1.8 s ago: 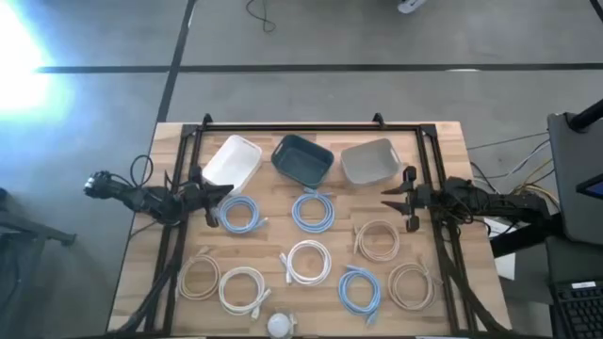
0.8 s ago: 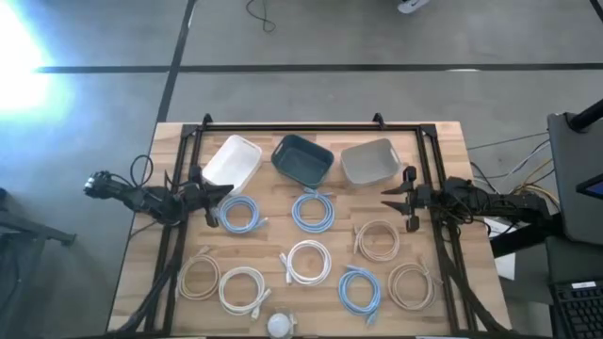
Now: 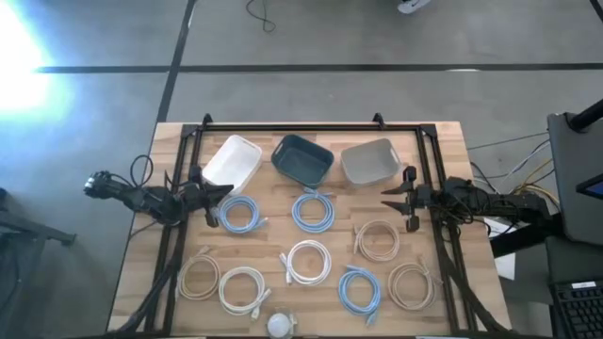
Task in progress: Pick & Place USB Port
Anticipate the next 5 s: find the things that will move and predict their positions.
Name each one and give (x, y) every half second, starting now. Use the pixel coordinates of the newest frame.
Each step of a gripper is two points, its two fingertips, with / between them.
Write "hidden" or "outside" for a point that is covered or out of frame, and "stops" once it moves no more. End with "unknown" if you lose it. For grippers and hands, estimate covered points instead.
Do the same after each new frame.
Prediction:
robot's left gripper: (233, 187)/(233, 187) (233, 187)/(233, 187) (233, 187)/(233, 187) (233, 187)/(233, 187) (233, 187)/(233, 187) (233, 187)/(233, 187) (233, 187)/(233, 187) (233, 187)/(233, 187) (232, 187)/(232, 187) (231, 186)/(231, 186) (237, 187)/(239, 198)
robot's right gripper: (382, 201)/(381, 194) (382, 201)/(381, 194) (382, 201)/(381, 194) (382, 201)/(381, 194) (381, 201)/(381, 194) (382, 201)/(381, 194) (382, 201)/(381, 194) (382, 201)/(381, 194) (382, 201)/(381, 194) (386, 193)/(386, 185) (367, 191)/(368, 179)

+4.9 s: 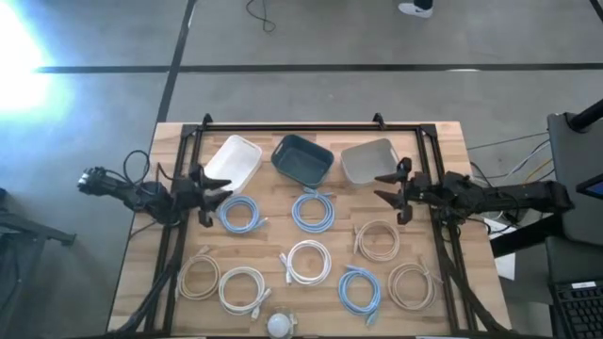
blue coiled cable: (239, 214) (239, 214) (240, 214) (241, 215) (249, 205) (243, 163) (231, 154) (230, 157) (229, 161) (229, 164) (227, 167)
robot's left gripper: (233, 183)/(236, 193) (243, 209)/(245, 220) (242, 223)/(244, 232) (242, 229)/(244, 234) (260, 225)/(260, 227) (257, 172)/(259, 174) (241, 161)/(243, 162) (235, 163)/(238, 165) (239, 156)/(247, 160) (267, 168)/(273, 176) (274, 185)/(278, 193)
robot's right gripper: (373, 190)/(373, 178) (352, 185)/(355, 173) (337, 185)/(340, 172) (327, 184)/(330, 171) (328, 177)/(331, 164) (328, 176)/(331, 163) (328, 176)/(331, 163) (328, 176)/(331, 163) (328, 176)/(331, 163) (330, 179)/(333, 166) (326, 212)/(324, 200)

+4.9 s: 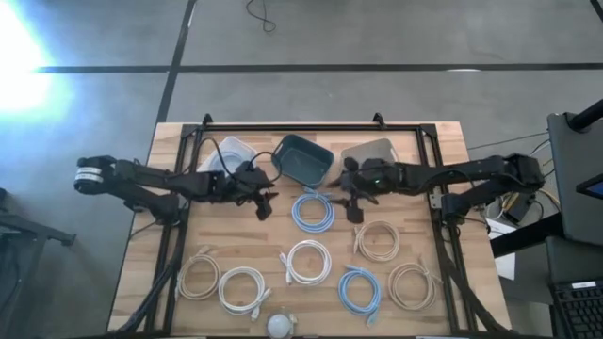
blue coiled cable: (313, 212) (312, 212) (313, 211) (317, 209) (307, 209) (299, 201) (298, 201) (299, 200) (285, 186) (265, 167) (241, 160)
robot's left gripper: (274, 184)/(278, 192) (274, 185)/(278, 193) (274, 185)/(278, 193) (274, 185)/(278, 193) (279, 192)/(283, 197) (277, 197)/(282, 202) (277, 198)/(280, 202) (278, 198)/(278, 198) (275, 188)/(275, 188) (251, 164)/(252, 164) (212, 156)/(212, 156)
robot's right gripper: (327, 203)/(326, 190) (324, 228)/(323, 216) (322, 230)/(320, 221) (323, 224)/(323, 224) (308, 222)/(308, 222) (300, 217)/(300, 217) (298, 217)/(298, 216) (298, 218)/(298, 216) (299, 222)/(297, 213) stops

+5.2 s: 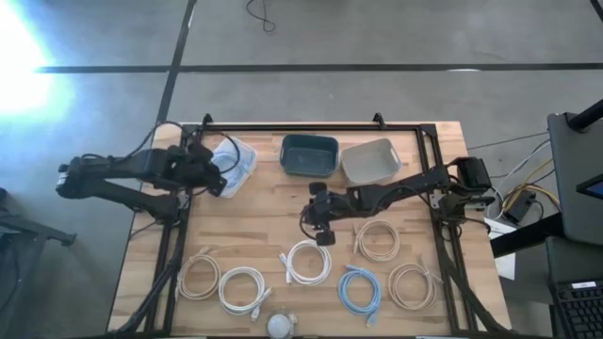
blue coiled cable: (232, 162) (229, 158) (227, 156) (226, 158) (224, 158) (221, 158) stops
beige coiled cable: (378, 241) (378, 241) (378, 241) (378, 241) (378, 241) (378, 241) (378, 241) (378, 241) (378, 241) (378, 241) (380, 212)
robot's left gripper: (209, 165)/(210, 165) (209, 163)/(209, 163) (210, 145)/(211, 146) (206, 154)/(207, 155) (203, 155)/(210, 159) (218, 149)/(228, 155) (234, 157)/(242, 164) stops
robot's right gripper: (302, 221)/(302, 214) (302, 221)/(301, 213) (301, 218)/(301, 211) (301, 217)/(300, 212) (301, 218)/(300, 211) (311, 233)/(309, 224) (361, 234)/(363, 225) (365, 241)/(369, 235) (364, 253)/(367, 247) (363, 257)/(367, 251) (359, 251)/(360, 249)

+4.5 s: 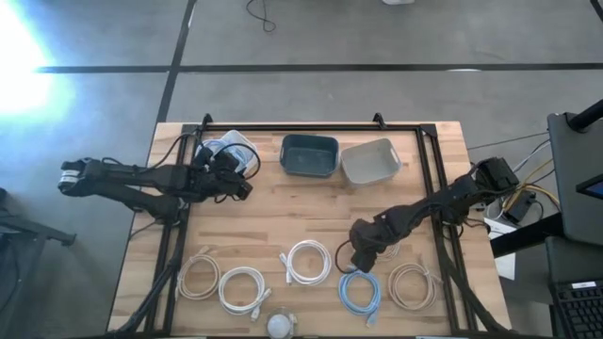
blue coiled cable: (359, 292) (359, 292) (359, 292) (359, 292) (359, 292) (359, 292) (359, 292) (359, 292) (359, 292) (359, 292) (354, 272)
beige coiled cable: (378, 241) (380, 212) (382, 182) (383, 153) (381, 155) (377, 159) (371, 163) stops
robot's left gripper: (236, 159)/(245, 166) (237, 159)/(245, 166) (237, 158)/(246, 165) (238, 157)/(247, 164) (239, 157)/(248, 164) (240, 157)/(248, 163) (239, 157)/(248, 163) (244, 156)/(252, 163) stops
robot's right gripper: (363, 257)/(367, 251) (359, 251)/(360, 249) (369, 222)/(369, 222) (368, 169)/(368, 168) (363, 163)/(364, 163) (359, 170)/(362, 168) (349, 168)/(354, 163) (347, 217)/(350, 210) (365, 271)/(368, 262) (365, 279)/(369, 269) (359, 267)/(359, 265)

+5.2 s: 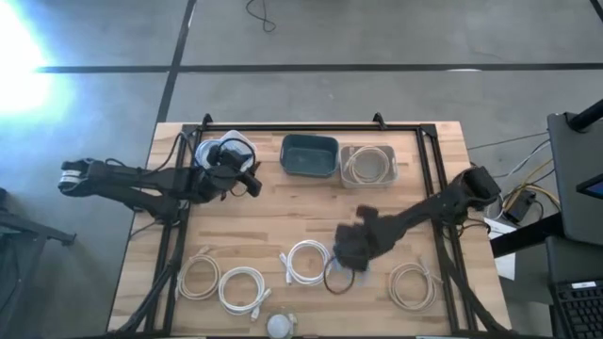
blue coiled cable: (350, 258) (309, 191) (292, 185) (291, 182) (289, 179) (288, 178) (287, 177) (284, 177) (281, 179) (268, 175) (249, 168)
robot's left gripper: (250, 154)/(259, 161) (272, 175)/(276, 184) (274, 177)/(278, 186) (274, 178)/(278, 187) (274, 176)/(278, 185) (275, 173)/(279, 181) (277, 172)/(281, 181) (274, 174)/(278, 180) (273, 174)/(275, 177) (254, 159)/(256, 160) (216, 145)/(218, 146)
robot's right gripper: (353, 236)/(353, 234) (313, 174)/(314, 172) (296, 168)/(296, 166) (296, 166)/(297, 164) (295, 164)/(295, 162) (294, 163)/(295, 161) (295, 161)/(295, 159) (292, 169)/(293, 166) (293, 174)/(296, 169) (305, 188)/(308, 180) (307, 191)/(310, 184)

